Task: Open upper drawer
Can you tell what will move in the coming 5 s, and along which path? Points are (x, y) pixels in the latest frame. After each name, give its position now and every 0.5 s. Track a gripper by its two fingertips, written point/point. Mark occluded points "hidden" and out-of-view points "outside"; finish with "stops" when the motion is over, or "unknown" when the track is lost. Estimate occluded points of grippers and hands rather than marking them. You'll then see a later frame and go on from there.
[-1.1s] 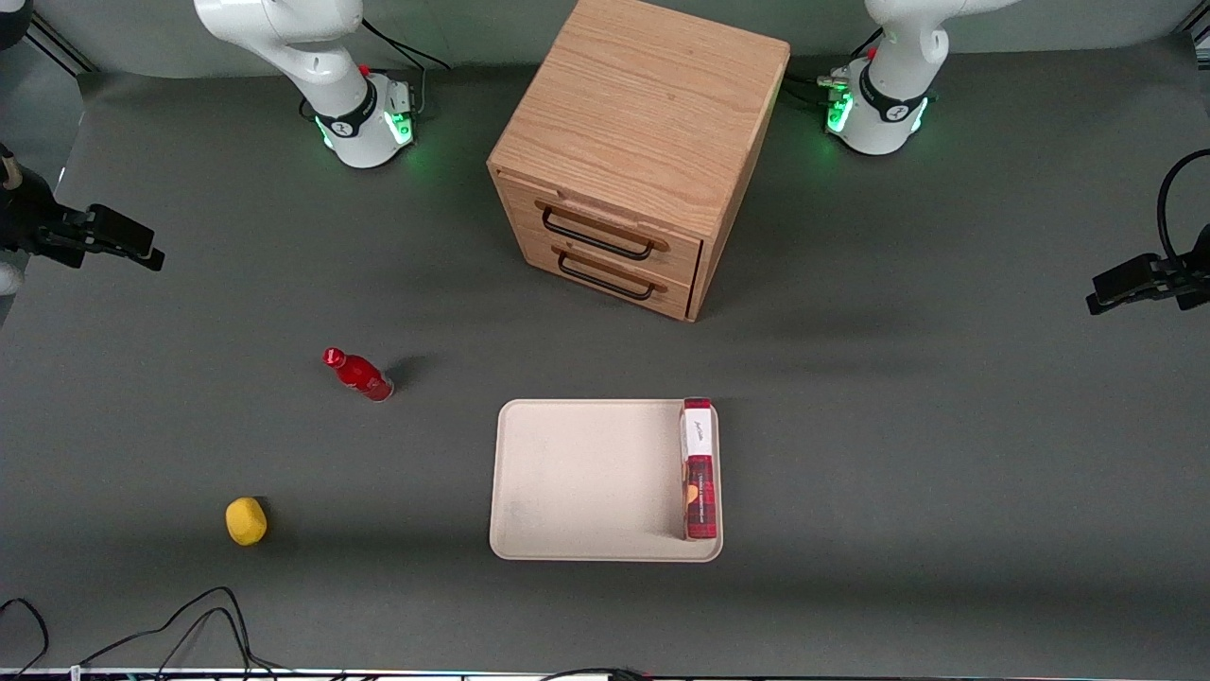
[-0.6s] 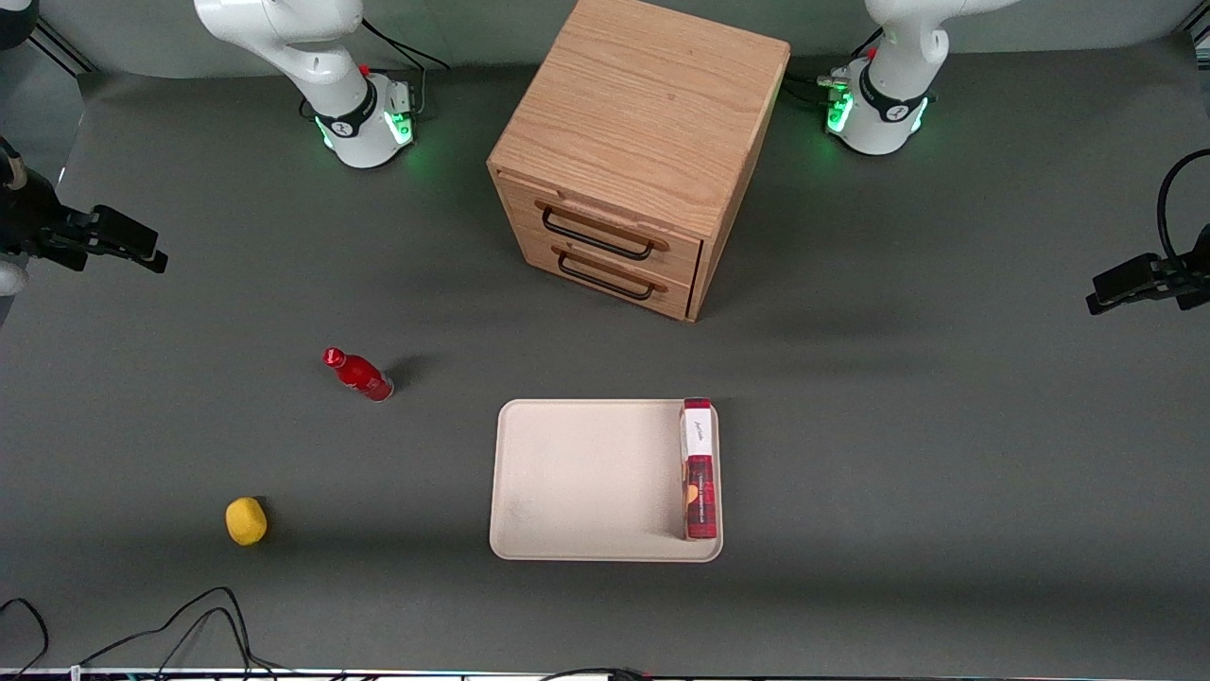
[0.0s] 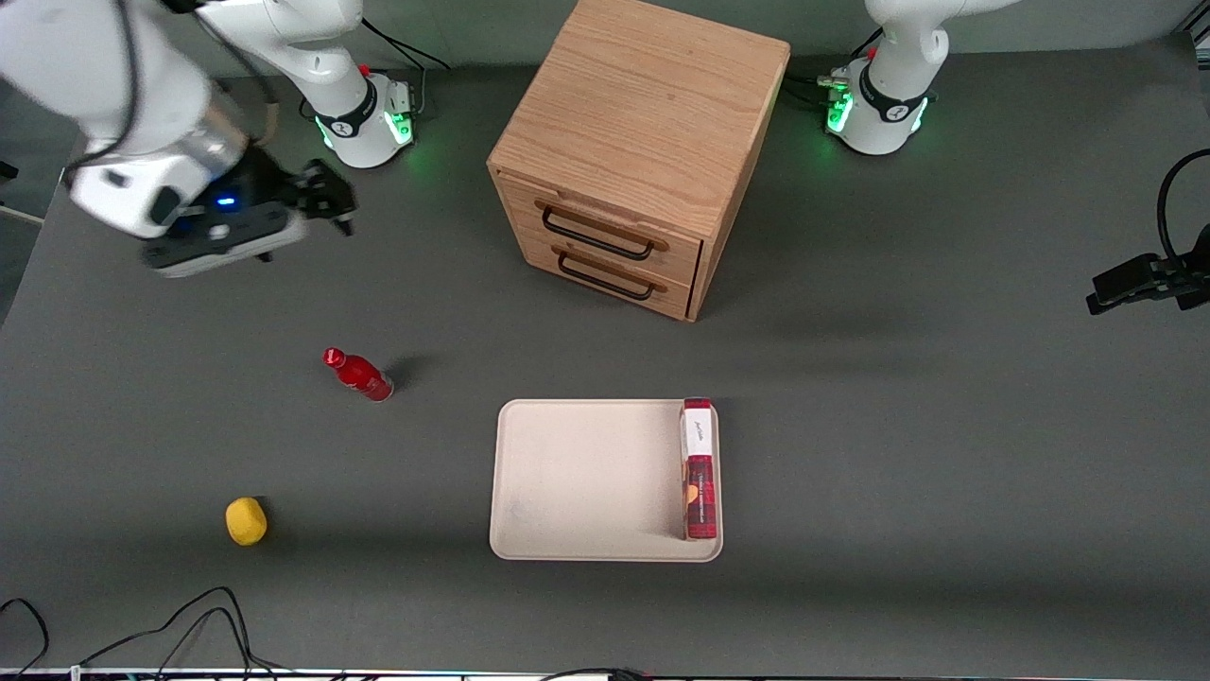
wooden upper drawer with black handle: (630, 157) (630, 157) (630, 157) (630, 157) (630, 157) (630, 157) (630, 157) (630, 157) (626, 165) (619, 183) (608, 207)
gripper: (271, 255)/(346, 231) (443, 232)/(503, 189) (529, 213)/(576, 159) (540, 233)/(580, 176) (565, 265)/(595, 209) (576, 273)/(604, 218) (574, 282)/(602, 229) (575, 295)/(601, 243) (569, 310)/(594, 257) (560, 325)/(584, 272) (547, 352)/(573, 298)

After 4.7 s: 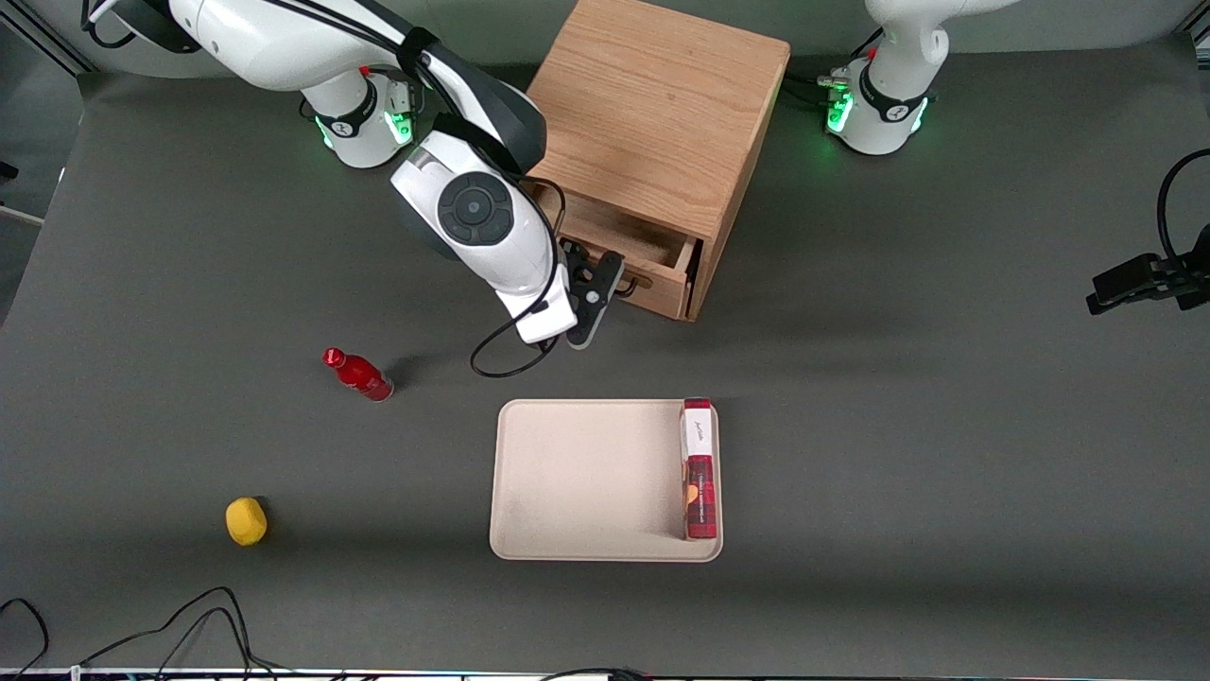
wooden upper drawer with black handle: (614, 193) (603, 220) (597, 236) (588, 255) (583, 266) (578, 277) (574, 287) stops
gripper: (555, 336)/(580, 283) (542, 364)/(569, 310) (533, 381)/(561, 327) (513, 401)/(542, 347) (505, 416)/(536, 361) (499, 426)/(531, 372) (490, 438)/(523, 384) (487, 444)/(522, 389) (424, 443)/(473, 383) (242, 384)/(306, 332) (180, 301)/(249, 282)

